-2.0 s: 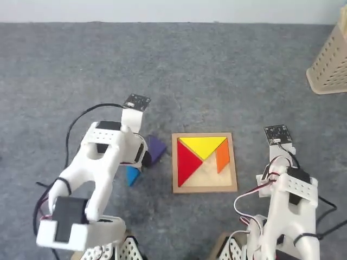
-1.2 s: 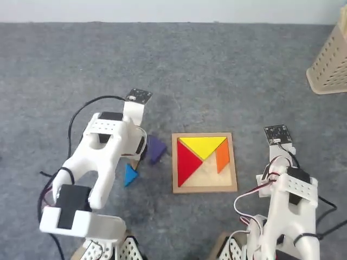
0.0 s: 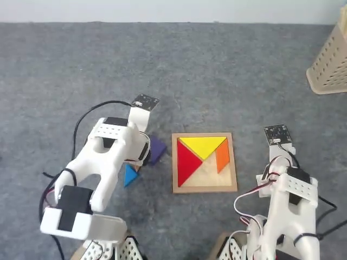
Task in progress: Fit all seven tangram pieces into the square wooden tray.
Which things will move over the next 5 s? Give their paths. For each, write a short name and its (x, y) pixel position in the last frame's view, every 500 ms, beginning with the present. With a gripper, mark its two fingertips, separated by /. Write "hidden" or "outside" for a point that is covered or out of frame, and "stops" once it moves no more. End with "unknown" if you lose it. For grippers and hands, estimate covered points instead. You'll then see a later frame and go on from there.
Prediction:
small brown triangle: (136, 164) (137, 161) (139, 150) (146, 148) (168, 148) hidden hidden hidden hidden (210, 160) (210, 160)
left gripper: (132, 159)/(143, 164) (135, 156)/(145, 161) (136, 144)/(146, 149) (144, 143)/(154, 148) (176, 146)/(185, 152) (199, 152)/(208, 159) (204, 154)/(213, 162) (203, 151)/(211, 158) (202, 149)/(211, 156) stops

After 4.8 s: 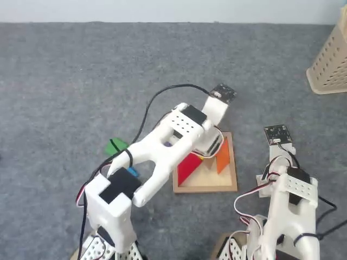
small brown triangle: (210, 160) (210, 160) (211, 159) (212, 163) (213, 166) (211, 168) (207, 168) (207, 168) (211, 162) (214, 157) (214, 157)
left gripper: (200, 149)/(209, 156) (198, 148)/(208, 154) (192, 151)/(201, 157) (198, 156)/(205, 161) (203, 161)/(210, 166) (203, 157)/(209, 163) (200, 149)/(206, 154) (189, 161)/(195, 166) (192, 161)/(198, 166) (197, 155)/(204, 160) (171, 146)/(178, 150)

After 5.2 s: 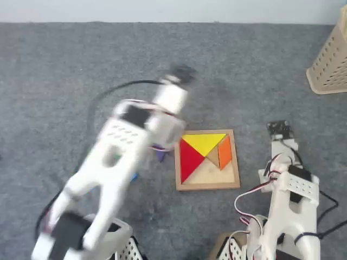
green square: (117, 148) (117, 148) (117, 148) (117, 148) (117, 148) (115, 149) (114, 148) (119, 144) (128, 151) (127, 150) (131, 152)
left gripper: (157, 142)/(164, 146) (117, 154)/(126, 156) (101, 159)/(110, 160) (101, 156)/(113, 157) (101, 146)/(124, 146) (104, 145)/(125, 151) (107, 142)/(125, 153) (109, 134)/(125, 142) (116, 137)/(131, 147) (120, 142)/(137, 153) (124, 146)/(141, 158)
right gripper: (271, 186)/(277, 186) (239, 175)/(245, 173) (227, 159)/(232, 157) (235, 161)/(240, 159) (265, 189)/(271, 188) stops

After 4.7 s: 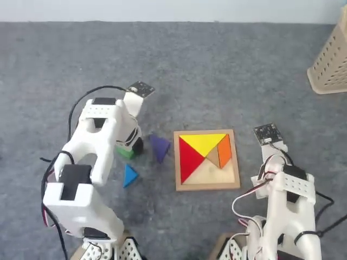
green square: (127, 149) (134, 154) (138, 158) hidden hidden hidden (208, 170) stops
left gripper: (120, 142)/(137, 154) (127, 148)/(144, 160) (144, 153)/(162, 165) (174, 157)/(192, 169) (192, 163)/(209, 175) (199, 165)/(215, 178) (200, 164)/(217, 179) (198, 163)/(209, 173) (198, 161)/(206, 169) (161, 138)/(170, 143) (135, 152)/(147, 160)

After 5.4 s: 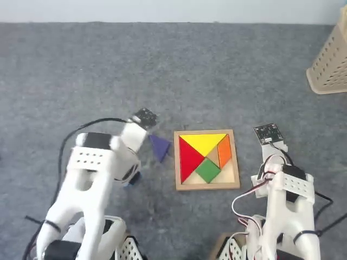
small blue triangle: (130, 175) (130, 175) (130, 175) hidden (136, 175) (136, 175) (136, 178) (133, 182) (130, 182) stops
left gripper: (119, 172)/(134, 183) (120, 171)/(137, 182) (122, 174)/(139, 186) (125, 178)/(141, 189) (127, 164)/(143, 170) (129, 168)/(145, 176) (130, 171)/(146, 180) (130, 172)/(145, 180) (128, 171)/(143, 179) (118, 172)/(133, 179) (116, 179)/(131, 188)

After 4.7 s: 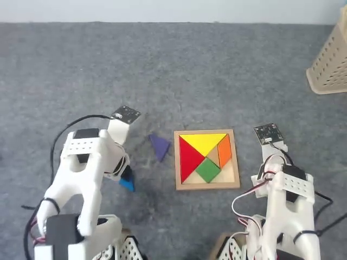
small blue triangle: (128, 183) (128, 183) (127, 181) (130, 177) (132, 174) hidden hidden hidden hidden hidden hidden
left gripper: (113, 173)/(127, 180) (119, 183)/(133, 193) (121, 178)/(133, 185) (125, 172)/(136, 180) (126, 170)/(137, 177) (124, 170)/(135, 178) (134, 164)/(143, 172) (175, 166)/(179, 177) (190, 172)/(192, 183) (193, 175)/(194, 185) (190, 173)/(192, 185)

